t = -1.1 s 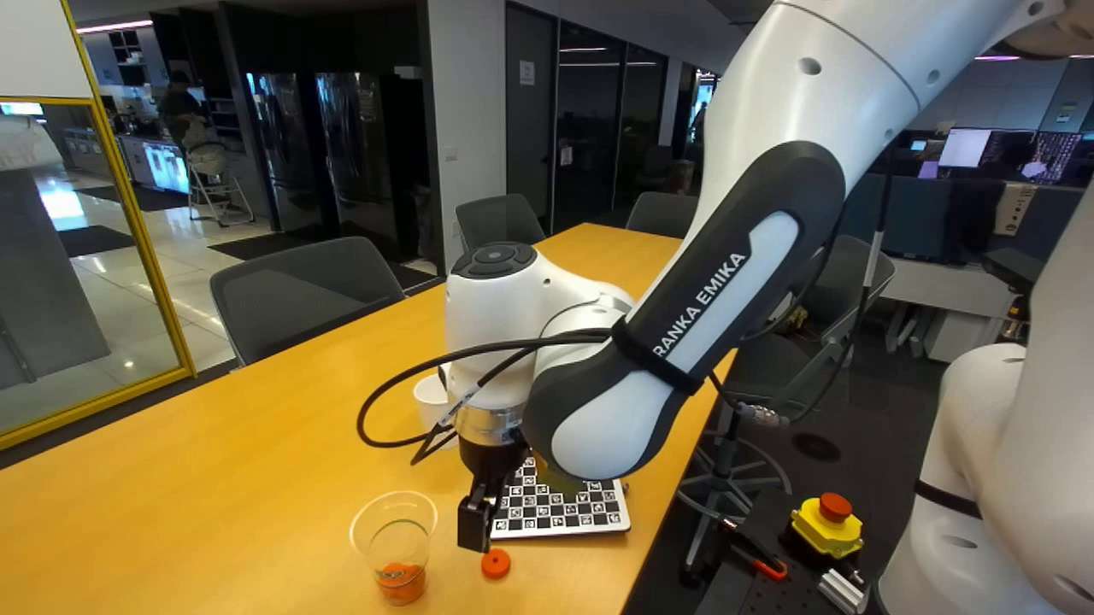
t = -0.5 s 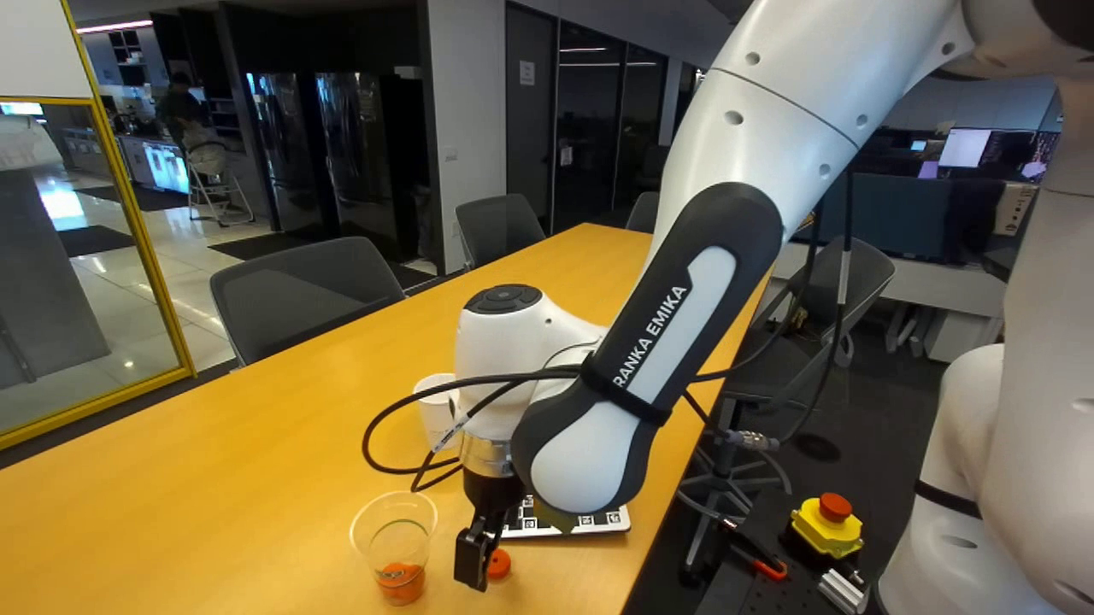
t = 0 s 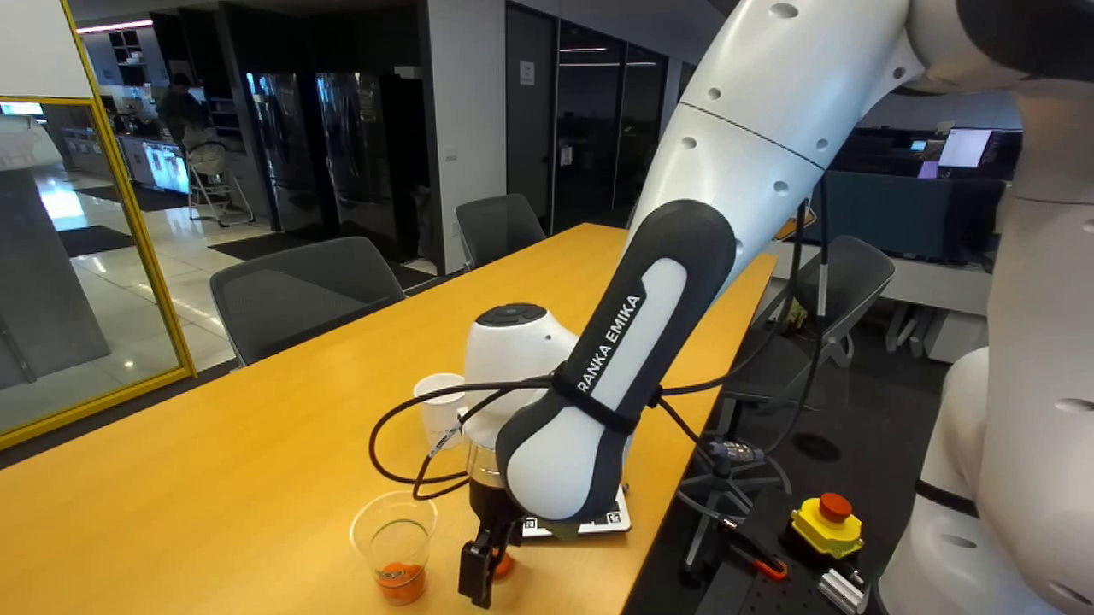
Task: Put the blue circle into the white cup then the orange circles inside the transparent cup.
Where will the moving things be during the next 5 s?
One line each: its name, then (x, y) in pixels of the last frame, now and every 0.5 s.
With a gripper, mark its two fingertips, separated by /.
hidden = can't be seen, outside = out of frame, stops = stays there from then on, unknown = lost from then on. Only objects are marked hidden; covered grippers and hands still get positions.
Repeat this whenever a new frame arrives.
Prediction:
orange round disc: (496, 564) (496, 564) (496, 564) (496, 564) (496, 564) (496, 564) (496, 563) (495, 550) (486, 519) (462, 493) (438, 489)
gripper: (511, 544)/(482, 602) (509, 546)/(481, 602) (501, 543)/(474, 598) (498, 543)/(471, 597) (501, 543)/(474, 599) (502, 544)/(476, 599) (500, 553)/(488, 580) (502, 547)/(491, 572) (492, 504)/(480, 530) (467, 483)/(454, 508) (441, 472)/(430, 500)

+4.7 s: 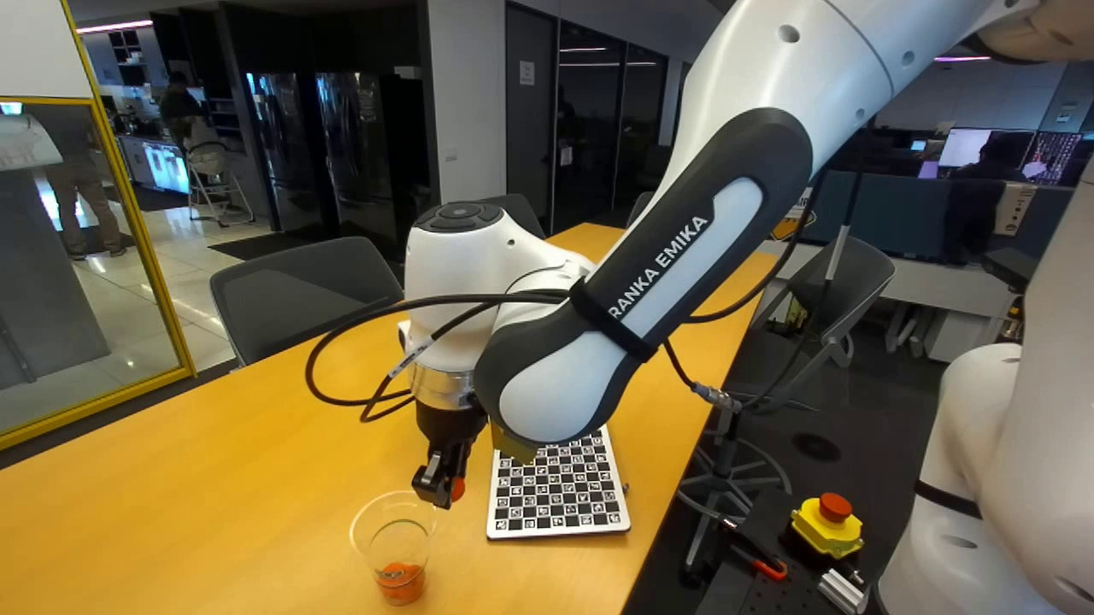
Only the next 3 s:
orange round disc: (450, 487) (429, 490) (417, 501) (406, 529) (394, 563) (391, 572) (391, 572)
gripper: (454, 476)/(442, 502) (431, 477)/(420, 505) (416, 489)/(407, 520) (409, 492)/(400, 524) (422, 464)/(403, 527) (506, 395)/(478, 443) (610, 368)/(581, 411)

